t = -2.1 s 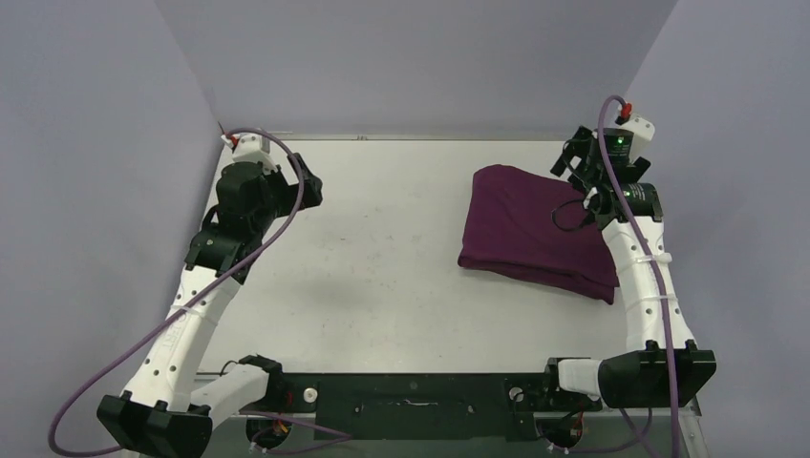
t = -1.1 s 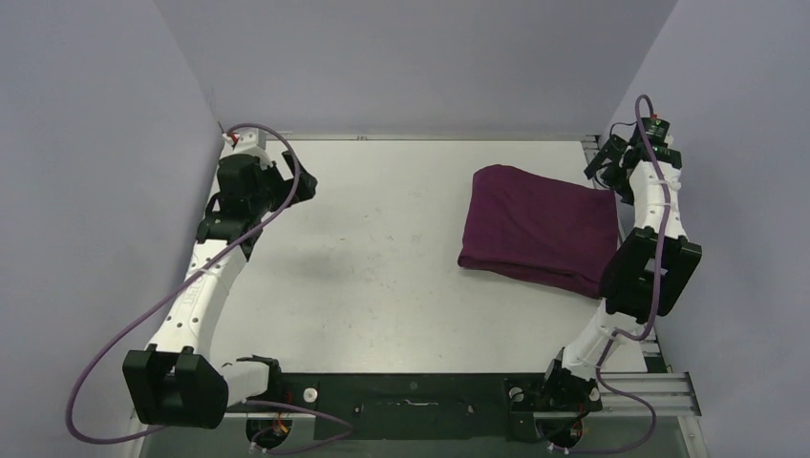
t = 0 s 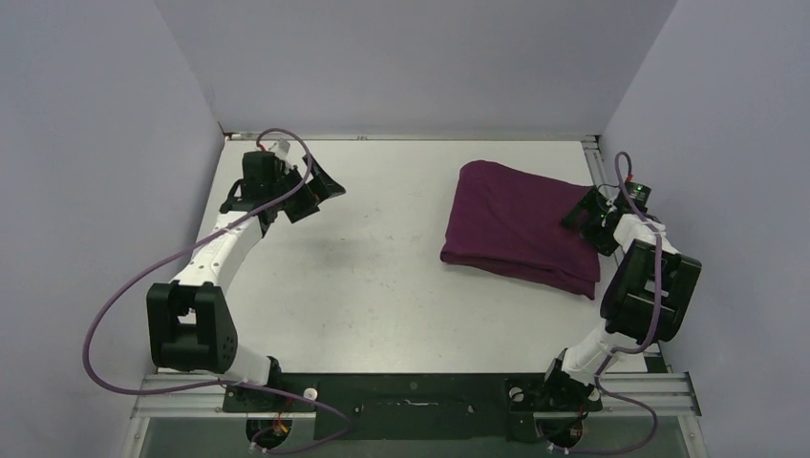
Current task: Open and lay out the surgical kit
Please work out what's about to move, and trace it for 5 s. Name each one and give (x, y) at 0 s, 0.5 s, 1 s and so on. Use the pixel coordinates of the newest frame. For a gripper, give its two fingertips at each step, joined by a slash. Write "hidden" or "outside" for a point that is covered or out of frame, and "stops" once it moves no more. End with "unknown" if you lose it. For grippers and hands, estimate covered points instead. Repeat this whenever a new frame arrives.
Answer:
purple cloth wrap: (523, 228) (466, 212) (417, 197) (419, 196) (428, 195) stops
robot's left gripper: (321, 211)/(344, 194) (334, 219)/(355, 202) (337, 226)/(357, 208) (356, 219)/(368, 207) (363, 215)/(376, 205) (348, 178)/(374, 173) (435, 181)/(460, 193) (482, 215)/(501, 234) (479, 222)/(491, 234) (476, 219)/(489, 227) (467, 209)/(483, 213)
robot's right gripper: (561, 224)/(584, 243) (489, 208)/(508, 219) (453, 191)/(475, 201) (467, 181)/(489, 192) (475, 195)/(492, 203) (515, 181)/(538, 199) (511, 217)/(529, 237) (535, 234)/(549, 256) stops

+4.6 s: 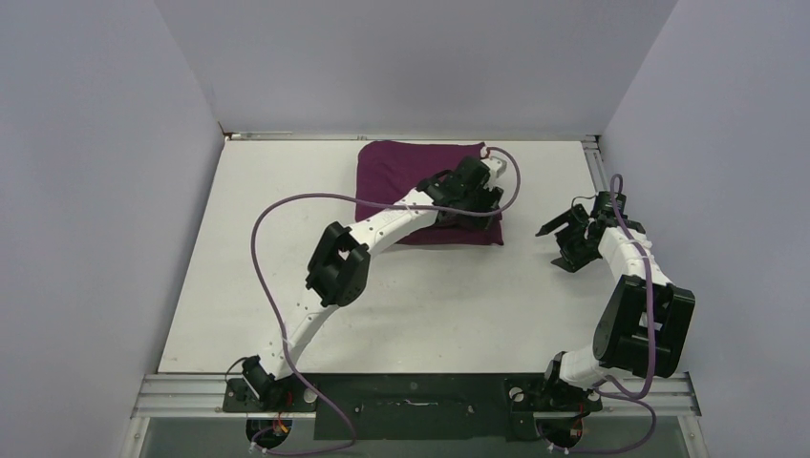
purple cloth wrap: (428, 195) (428, 195) (428, 195) (428, 195) (417, 193) (385, 197) (366, 201) stops
robot's left gripper: (475, 217)/(488, 224) (469, 213)/(483, 216) (484, 219)/(491, 222) (489, 201)/(489, 201) (370, 164)/(370, 164) (227, 194)/(236, 189) (240, 200)/(257, 190) (270, 235)/(280, 227) (250, 240)/(258, 232) (238, 245)/(246, 238) (237, 245)/(244, 239)
robot's right gripper: (539, 239)/(551, 261) (539, 239)/(552, 260) (540, 239)/(552, 260) (541, 238)/(554, 259) (551, 224)/(566, 245) (550, 217)/(565, 237) (518, 204)/(538, 219) (447, 198)/(471, 200) (371, 217)/(396, 207) (358, 229)/(380, 216) (360, 225)/(365, 222)

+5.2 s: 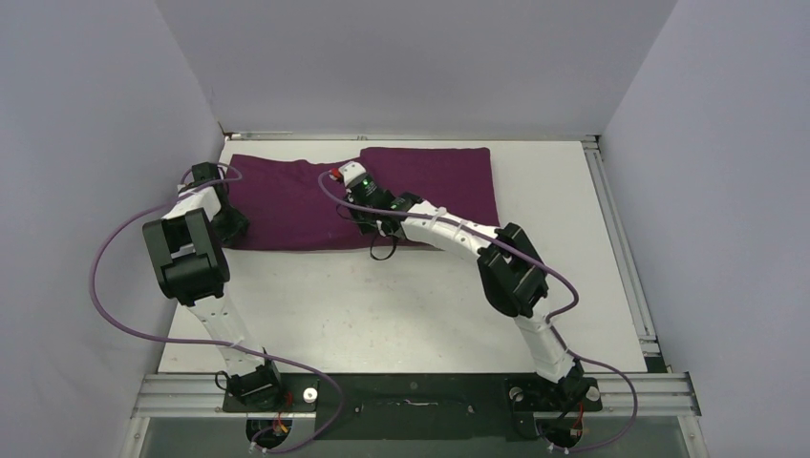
purple cloth wrap: (362, 201) (373, 198) (384, 195) (415, 202) stops
robot's left gripper: (237, 245)/(244, 239) (236, 245)/(243, 239) (237, 245)/(243, 240) (236, 246)/(243, 240) (240, 237)/(252, 229) (254, 237)/(266, 229) (253, 241)/(265, 233) (247, 228)/(259, 220) (307, 194)/(322, 189) (336, 193)/(356, 188) (353, 205)/(367, 202)
robot's right gripper: (362, 222)/(363, 222) (388, 197)/(389, 197) (555, 174)/(555, 174) (583, 180)/(618, 183) (503, 189)/(532, 196) (505, 205)/(530, 219) (544, 205)/(567, 221) (536, 184)/(566, 196) (486, 182)/(514, 187) (477, 206)/(501, 208) (475, 211)/(485, 211)

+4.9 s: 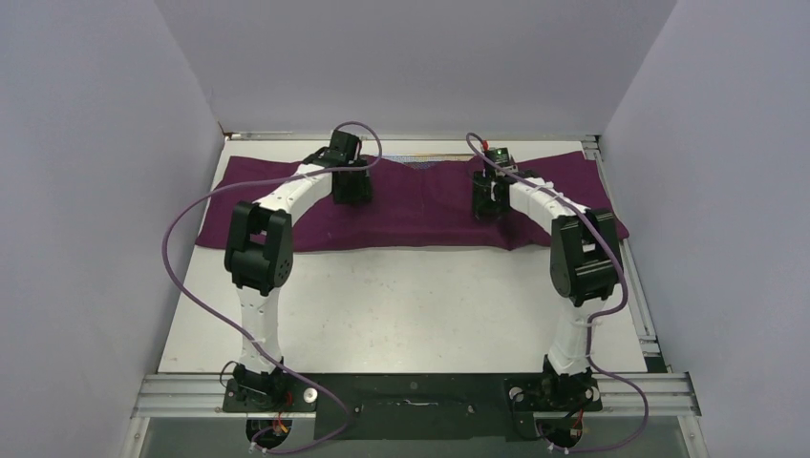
wire mesh instrument tray: (427, 196) (409, 194) stops
robot's left gripper: (354, 204)/(368, 201) (341, 208)/(355, 204) (338, 206)/(355, 200) (321, 173)/(343, 164) (262, 235)/(280, 221) (256, 237)/(273, 222) (246, 226)/(270, 207) (232, 169)/(259, 151) (251, 177)/(277, 157) (247, 210)/(269, 194) (247, 217)/(268, 201)
robot's right gripper: (475, 211)/(487, 212) (461, 206)/(470, 206) (448, 205)/(468, 205) (494, 172)/(520, 181) (527, 199)/(549, 215) (553, 209)/(575, 224) (569, 211)/(594, 225) (552, 167)/(578, 180) (505, 157)/(528, 169) (483, 155)/(502, 167) (478, 156)/(490, 170)

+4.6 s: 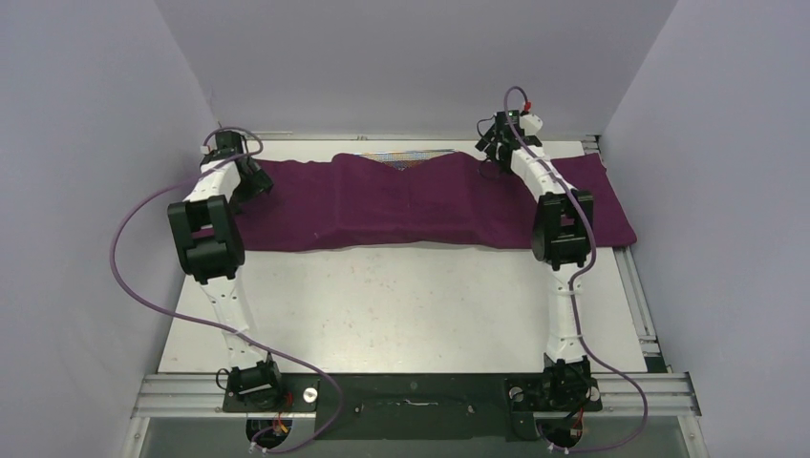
robot's left gripper: (246, 212)/(268, 196) (247, 217)/(268, 202) (246, 218)/(267, 203) (245, 218)/(266, 203) (250, 214)/(271, 199) (251, 215)/(272, 198) (253, 216)/(275, 197) (255, 209)/(277, 190) (258, 202)/(279, 182) stops
robot's right gripper: (483, 151)/(500, 164) (477, 158)/(489, 171) (484, 168)/(485, 169) (488, 166)/(489, 166) (500, 173)/(500, 173) (508, 225)/(508, 225) (537, 241)/(556, 262) (556, 239)/(571, 266) (555, 238)/(564, 263) (562, 233)/(566, 248) (570, 250)/(570, 251)

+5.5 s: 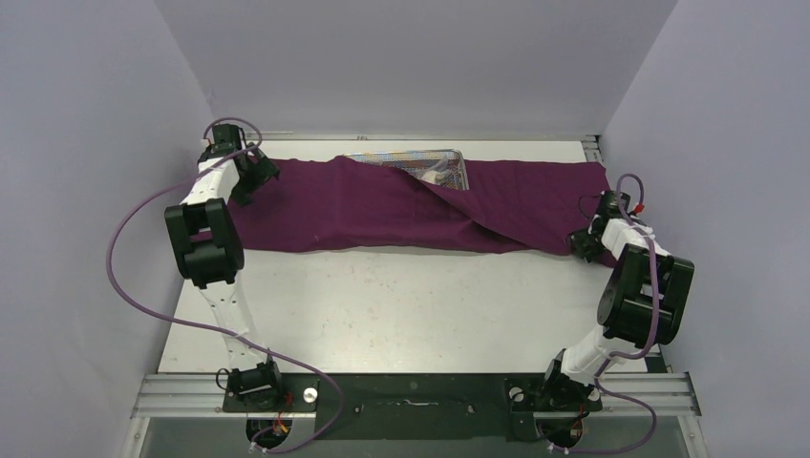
purple cloth wrap: (416, 206) (418, 207) (423, 212) (426, 214) (427, 217) (428, 219) (428, 220) (428, 220) (428, 220) (424, 223) (418, 228)
robot's left gripper: (256, 202)/(277, 181) (273, 190)/(290, 167) (298, 184)/(312, 160) (300, 171)/(312, 147) (296, 183)/(308, 156) (293, 182)/(304, 155) (291, 182)/(300, 159) (291, 179)/(291, 179) (263, 200)/(263, 200) (237, 266)/(237, 266) (220, 308)/(220, 308)
robot's right gripper: (573, 252)/(573, 252) (578, 254)/(578, 254) (572, 281)/(572, 281) (567, 296)/(567, 296) (574, 302)/(575, 302) (582, 316)/(582, 316) (590, 314)/(590, 314) (594, 314)/(594, 315) (600, 305)/(600, 305) (593, 300)/(593, 300) (599, 315)/(599, 316)

